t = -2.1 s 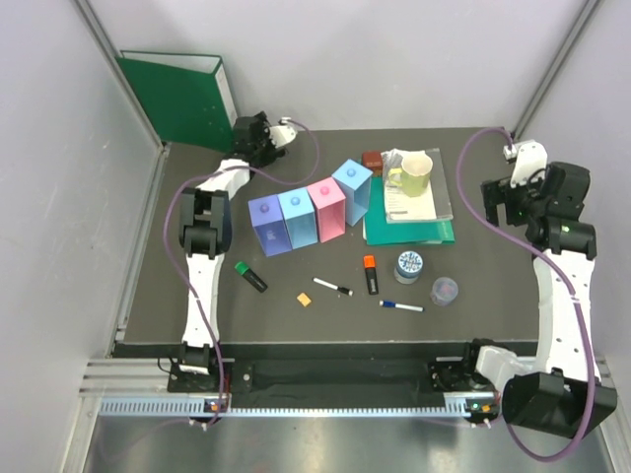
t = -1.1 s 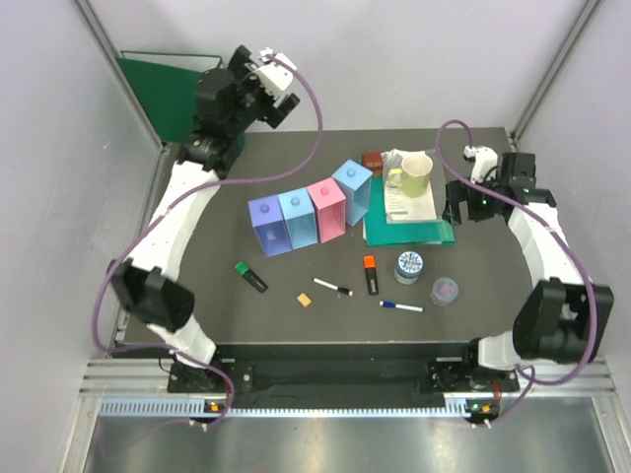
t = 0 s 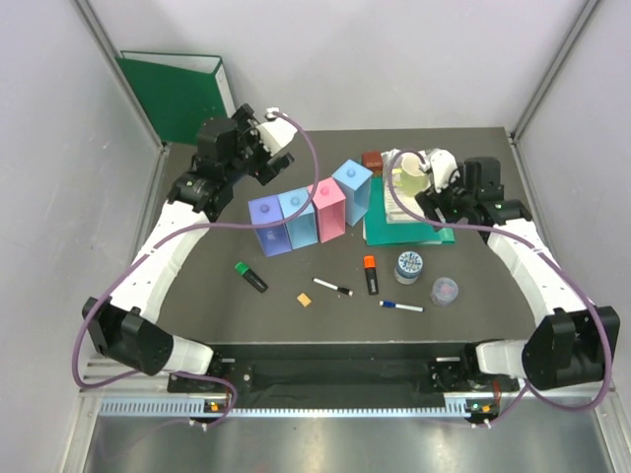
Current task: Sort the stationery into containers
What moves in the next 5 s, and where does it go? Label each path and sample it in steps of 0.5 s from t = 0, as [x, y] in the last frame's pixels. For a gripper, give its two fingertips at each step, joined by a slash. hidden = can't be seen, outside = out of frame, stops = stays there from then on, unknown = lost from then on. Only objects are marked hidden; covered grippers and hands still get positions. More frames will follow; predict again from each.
robot's left gripper: [251, 127]/[277, 157] [261, 159]/[282, 193] [275, 194]/[288, 230] [267, 200]/[278, 236] [267, 211]/[276, 246] [271, 207]/[280, 241] [278, 202]/[286, 236] [292, 203]/[299, 237] [301, 190]/[308, 223] [301, 191]/[306, 217] [297, 187]/[302, 211]
robot's right gripper: [427, 215]/[450, 197] [411, 211]/[434, 193] [382, 212]/[403, 196] [381, 181]/[404, 160] [394, 191]/[414, 163] [399, 185]/[421, 157] [400, 186]/[423, 158] [400, 186]/[424, 158] [401, 188]/[426, 160] stops

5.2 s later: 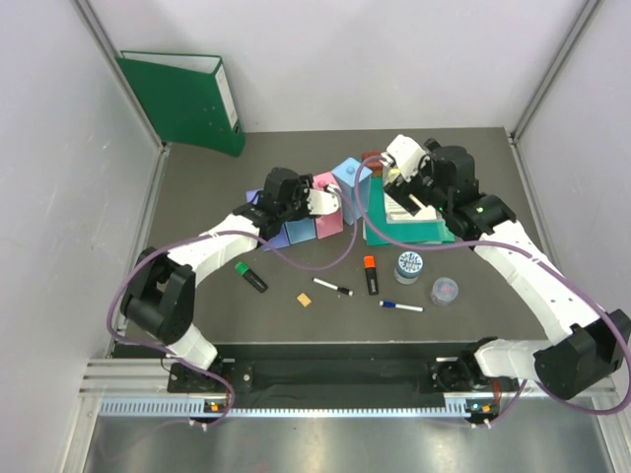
four-compartment colored organizer: [309, 205] [305, 214] [300, 223] [297, 225] stops
green flat folder: [407, 206] [407, 206] [407, 206] [407, 206] [407, 206] [413, 204] [421, 203] [428, 201] [436, 199] [443, 197] [451, 195]
papers in clear sleeve: [416, 186] [416, 186] [416, 186] [416, 186] [416, 186] [422, 185] [429, 184] [437, 182] [445, 181] [452, 179] [460, 178]
robot's left gripper: [292, 183]/[297, 203] [285, 173]/[290, 189] [278, 177]/[284, 191] [279, 198]/[283, 211] [260, 179]/[274, 201] [238, 148]/[259, 172] [216, 141]/[243, 168] [215, 142]/[242, 169] [217, 149]/[243, 175] stops
robot's right gripper: [405, 190]/[431, 163] [406, 193]/[432, 166] [408, 200]/[433, 172] [412, 205]/[436, 176] [394, 217]/[414, 188] [369, 204]/[383, 184] [366, 209]/[374, 197] [363, 218]/[368, 210] [356, 220]/[360, 212] [358, 210]/[364, 203] [374, 204]/[380, 198]

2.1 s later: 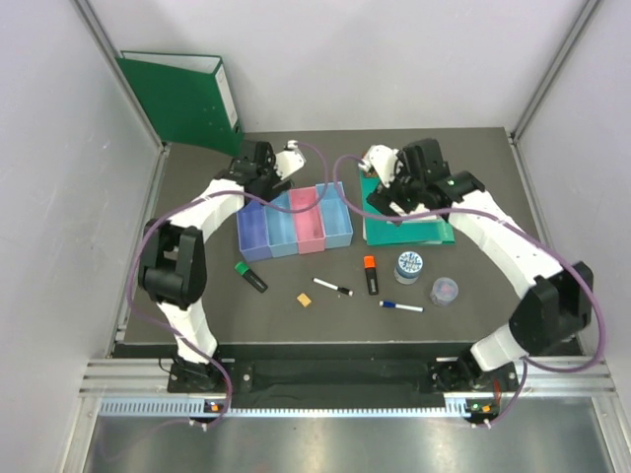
green flat folder: [407, 206] [415, 204] [422, 202] [430, 200] [437, 198] [445, 197] [452, 195] [460, 193] [468, 191] [475, 189] [483, 187]
papers in clear sleeve: [416, 186] [424, 185] [431, 183] [439, 182] [446, 180] [454, 179] [461, 177] [469, 176] [476, 174] [484, 173] [492, 171]
robot's left gripper: [253, 169]/[269, 192] [231, 144]/[254, 169] [215, 142]/[242, 168] [215, 144]/[242, 170] [217, 149]/[243, 175] [217, 149]/[243, 175] [217, 148]/[244, 175] [217, 148]/[244, 175] [217, 146]/[243, 172] stops
robot's right gripper: [386, 212]/[405, 184] [369, 207]/[381, 190] [365, 211]/[372, 200] [361, 219]/[366, 211] [356, 216]/[361, 209] [360, 210]/[365, 203] [382, 202]/[388, 196] [404, 195]/[411, 189] [425, 188]/[433, 183] [428, 187]/[436, 182] [439, 183]/[447, 178]

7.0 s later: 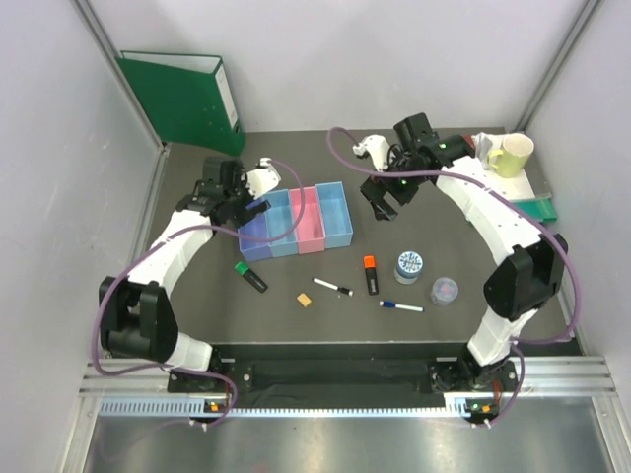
four-compartment colored organizer: [294, 222] [294, 222] [294, 221] [293, 218] [293, 217] [303, 222] [310, 224] [320, 223] [326, 223] stops
robot's left gripper: [227, 182]/[246, 210] [215, 176]/[233, 204] [212, 171]/[230, 197] [216, 171]/[233, 197] [234, 188]/[247, 216] [263, 198]/[275, 227] [258, 207]/[266, 237] [288, 228]/[290, 257] [291, 227]/[295, 255] [255, 192]/[269, 222] [258, 154]/[274, 183]
robot's right gripper: [378, 218]/[396, 192] [353, 224]/[369, 201] [344, 233]/[359, 212] [343, 224]/[359, 203] [350, 197]/[370, 176] [356, 205]/[375, 184] [355, 195]/[375, 174] [347, 188]/[368, 167] [332, 174]/[352, 151] [367, 183]/[389, 158] [375, 237]/[393, 213]

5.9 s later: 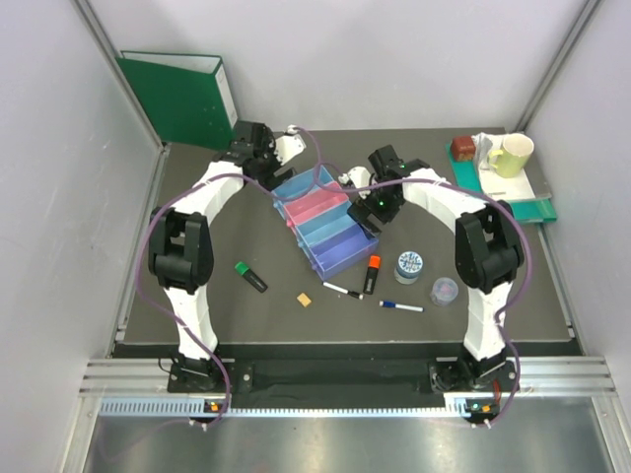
four-compartment colored organizer: [325, 223] [329, 213] [332, 204] [344, 201] [351, 201] stops
robot's left gripper: [261, 156]/[277, 182] [265, 169]/[280, 195] [270, 172]/[285, 197] [287, 180]/[300, 205] [298, 193]/[311, 218] [284, 184]/[299, 210] [291, 187]/[304, 216] [286, 222]/[297, 250] [281, 209]/[296, 236] [278, 202]/[294, 228] [276, 196]/[293, 221]
robot's right gripper: [368, 237]/[386, 215] [369, 214]/[386, 191] [374, 191]/[392, 168] [387, 180]/[406, 157] [389, 169]/[408, 144] [394, 177]/[414, 152] [409, 176]/[433, 152] [414, 233]/[435, 208] [413, 260]/[433, 235] [403, 268]/[421, 243] [401, 273]/[418, 248]

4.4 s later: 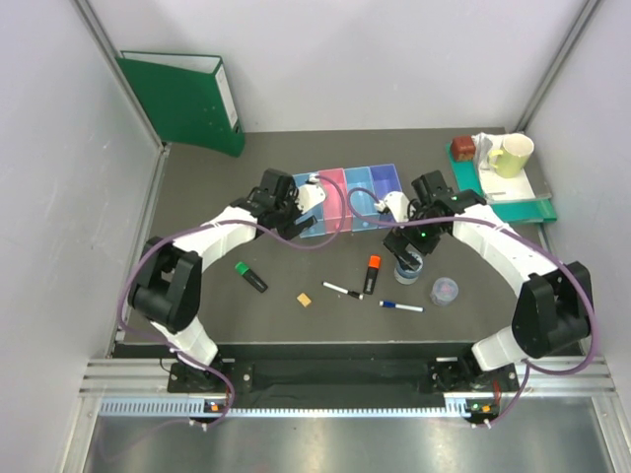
blue-and-white round jar: [408, 267] [408, 267] [408, 257] [409, 246] [407, 227] [393, 189] [390, 176] [389, 180] stops
robot's left gripper: [279, 203]/[294, 229] [276, 196]/[293, 222] [275, 194]/[293, 220] [255, 180]/[278, 208] [246, 203]/[268, 233] [249, 211]/[269, 243] [249, 213]/[268, 245] [251, 213]/[270, 245] [255, 214]/[273, 246] [278, 235]/[286, 270] [297, 272]/[295, 305]
robot's right gripper: [404, 267]/[421, 241] [402, 272]/[419, 247] [403, 272]/[416, 254] [406, 269]/[417, 254] [406, 231]/[418, 213] [389, 192]/[401, 176] [387, 179]/[400, 164] [386, 181]/[398, 167] [382, 182]/[400, 162] [387, 172]/[408, 149] [430, 168]/[460, 140]

